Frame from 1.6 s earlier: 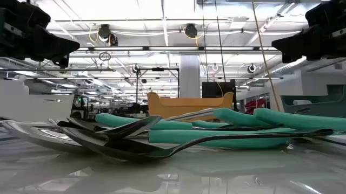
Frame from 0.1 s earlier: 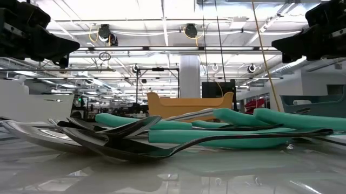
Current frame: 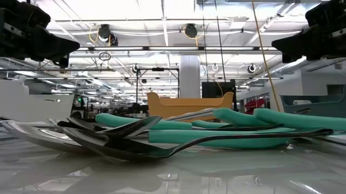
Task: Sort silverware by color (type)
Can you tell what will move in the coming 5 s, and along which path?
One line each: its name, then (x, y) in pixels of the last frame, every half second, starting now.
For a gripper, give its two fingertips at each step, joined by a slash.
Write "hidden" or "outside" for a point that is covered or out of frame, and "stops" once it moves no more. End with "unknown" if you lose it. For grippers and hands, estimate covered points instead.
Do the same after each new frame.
robot's right gripper: (275, 57)/(274, 57) (275, 57)/(274, 57) (275, 57)/(274, 57) (275, 57)/(274, 57) (275, 57)/(274, 57) (275, 57)/(274, 57) (274, 49)/(274, 50) (270, 25)/(269, 25) outside outside outside

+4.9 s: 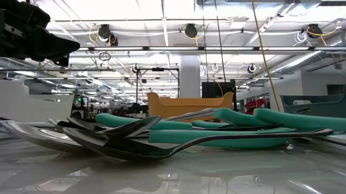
robot's left gripper: (79, 48)/(79, 48) (80, 45)/(79, 45) (73, 4)/(73, 4) outside outside outside outside outside outside outside outside
robot's right gripper: outside outside outside outside outside outside (239, 6)/(239, 7) (212, 44)/(212, 45) (183, 81)/(185, 85) (178, 100)/(184, 106) (186, 117)/(190, 119)

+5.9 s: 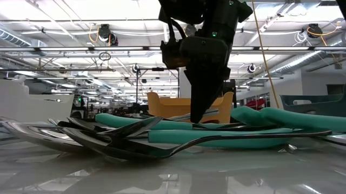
silver spoon: (180, 117) (170, 88) (173, 41) (190, 21) (207, 20) (227, 7) (257, 19) (281, 31) (305, 44) (320, 57) (325, 70)
robot's left gripper: outside outside outside outside outside outside outside outside outside outside (123, 3)/outside
robot's right gripper: (196, 127)/(196, 128) (187, 95)/(188, 96) (194, 43)/(195, 45) (204, 11)/(205, 13) (231, 25)/(232, 26) (248, 12)/(248, 13) (276, 22)/(277, 23) (316, 38)/(319, 39) outside outside outside

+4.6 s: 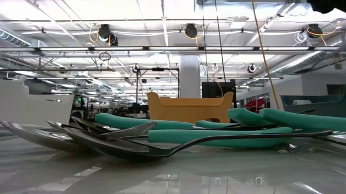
silver spoon: (322, 60) (326, 73) (328, 95) hidden hidden hidden hidden hidden hidden hidden hidden
robot's left gripper: outside (125, 4)/outside (129, 2)/outside (129, 2)/outside (129, 2)/outside outside outside outside outside outside outside
robot's right gripper: outside outside outside outside outside (287, 29)/(294, 39) (259, 28)/(266, 41) (249, 12)/(257, 27) outside/(249, 6) outside outside/(303, 1)

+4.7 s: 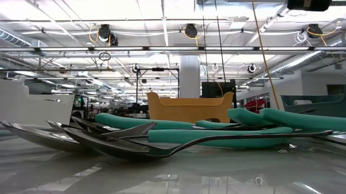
silver fork: (54, 128) hidden hidden hidden hidden hidden hidden hidden hidden (61, 27) (47, 65)
robot's left gripper: outside outside outside outside outside outside outside outside outside (52, 38)/(52, 38) (34, 76)/(34, 76)
robot's right gripper: outside outside/(303, 1) outside/(302, 1) outside outside outside outside outside outside outside outside

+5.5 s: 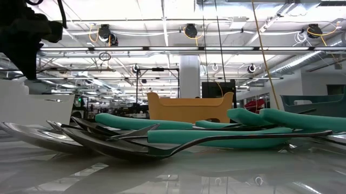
silver fork: (43, 71) (44, 71) (43, 71) (43, 72) (41, 79) (39, 84) hidden hidden hidden hidden hidden
robot's left gripper: (31, 80)/(31, 80) (32, 80)/(33, 80) (30, 80)/(32, 80) (30, 86)/(31, 86) (29, 88)/(30, 87) (21, 95)/(22, 95) (19, 94)/(24, 95) (50, 62)/(59, 58) (66, 47)/(72, 38) (54, 15)/outside outside
robot's right gripper: outside outside outside outside outside outside outside outside outside outside/(297, 13) outside

